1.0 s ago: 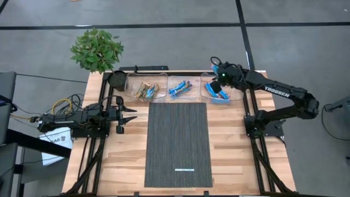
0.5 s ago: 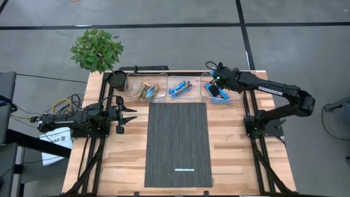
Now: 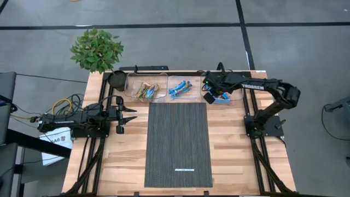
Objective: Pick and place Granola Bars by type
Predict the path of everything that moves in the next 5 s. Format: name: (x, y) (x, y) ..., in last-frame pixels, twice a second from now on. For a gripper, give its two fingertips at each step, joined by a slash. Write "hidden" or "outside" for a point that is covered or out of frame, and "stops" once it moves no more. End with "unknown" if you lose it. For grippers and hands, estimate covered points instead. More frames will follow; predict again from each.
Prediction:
robot's right gripper: (215, 92)/(216, 91) (216, 94)/(218, 92) (215, 94)/(217, 91) (213, 99)/(215, 95) (216, 134)/(214, 129) (219, 134)/(217, 129) stops

